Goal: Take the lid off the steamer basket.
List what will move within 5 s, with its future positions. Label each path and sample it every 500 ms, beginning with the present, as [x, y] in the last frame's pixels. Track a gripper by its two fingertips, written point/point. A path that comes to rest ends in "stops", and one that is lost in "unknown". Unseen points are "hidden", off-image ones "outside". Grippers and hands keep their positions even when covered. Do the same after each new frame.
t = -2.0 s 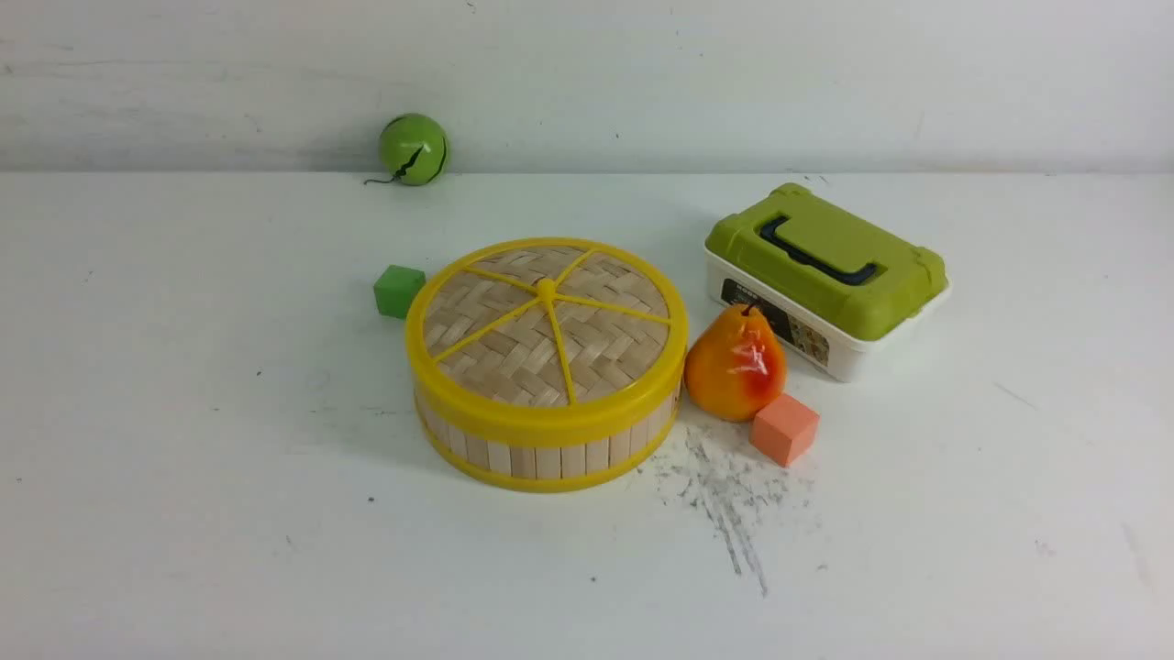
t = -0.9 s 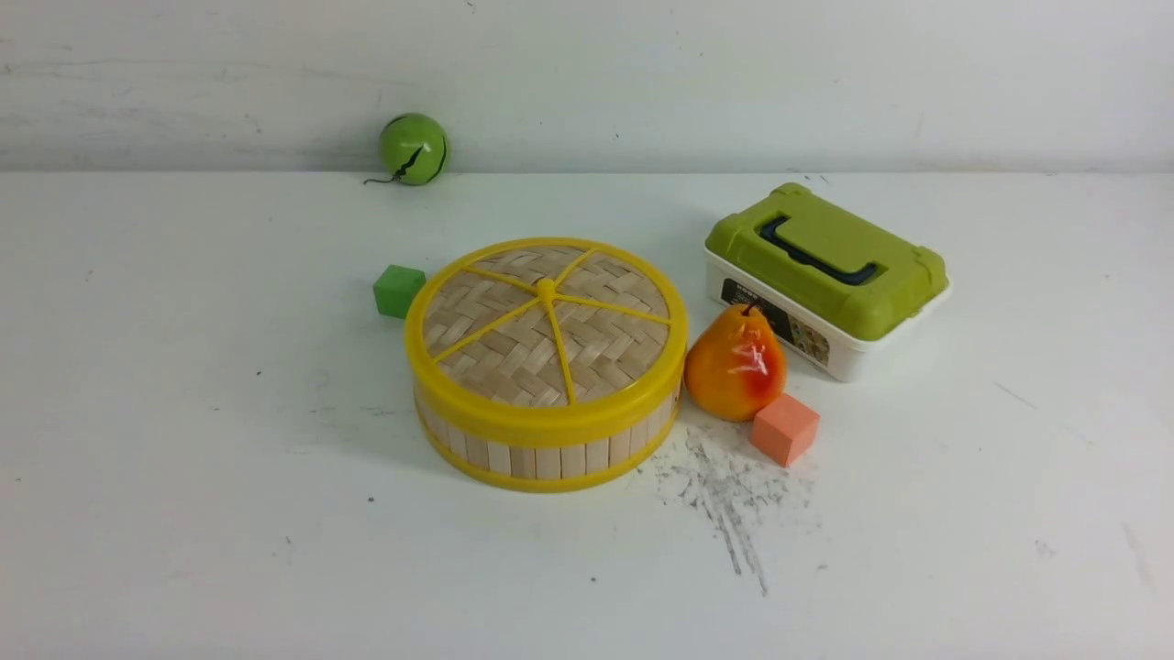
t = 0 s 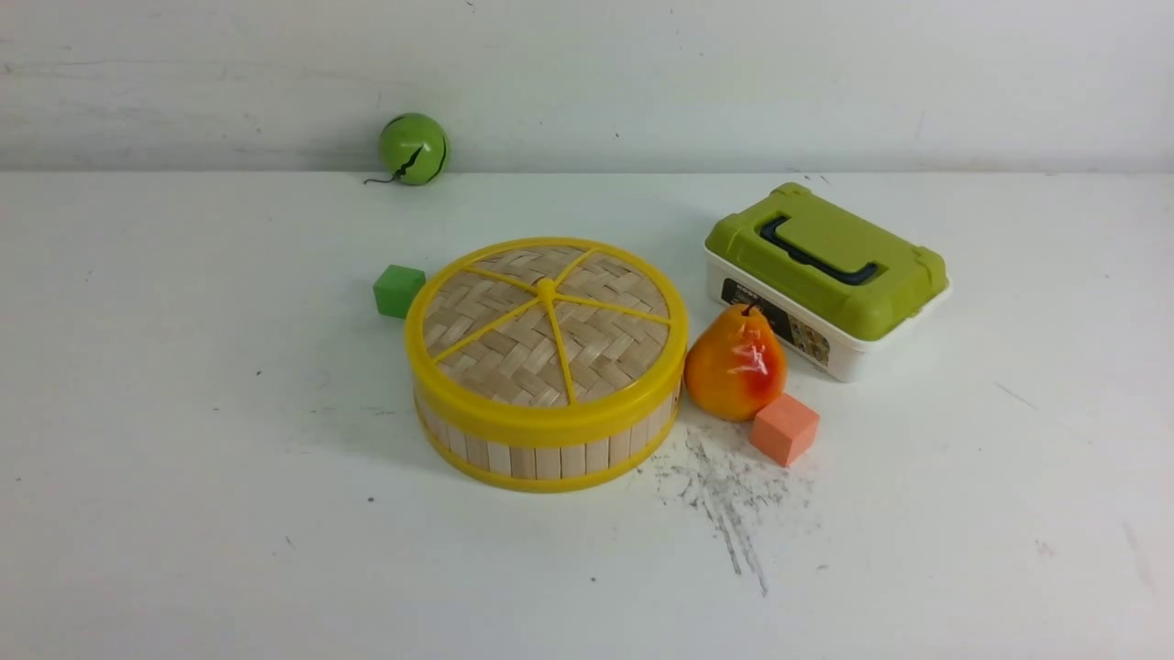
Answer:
yellow-rimmed woven steamer lid: [547, 330] [547, 330] [547, 330] [547, 330] [547, 330] [547, 330] [547, 330] [503, 165] [147, 211] [179, 273] [212, 334]
robot's left gripper: outside outside [280, 281]/[280, 281] [566, 300]/[568, 301] [520, 251]/[568, 265] [526, 249]/[569, 263] [538, 282]/[559, 289] [503, 121]/[519, 126] [117, 147]/[138, 147] [205, 338]/[221, 336] [176, 299]/[210, 293]

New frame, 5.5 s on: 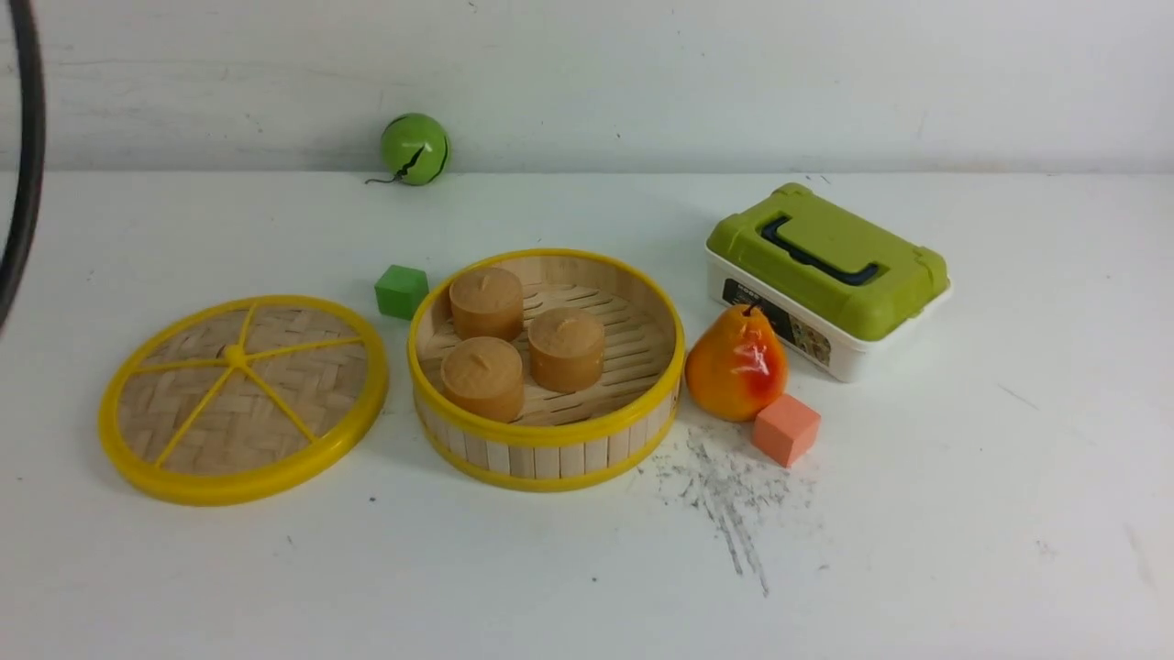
robot's left gripper: outside [22, 535]/[22, 535] [21, 611]/[21, 611] outside outside stops

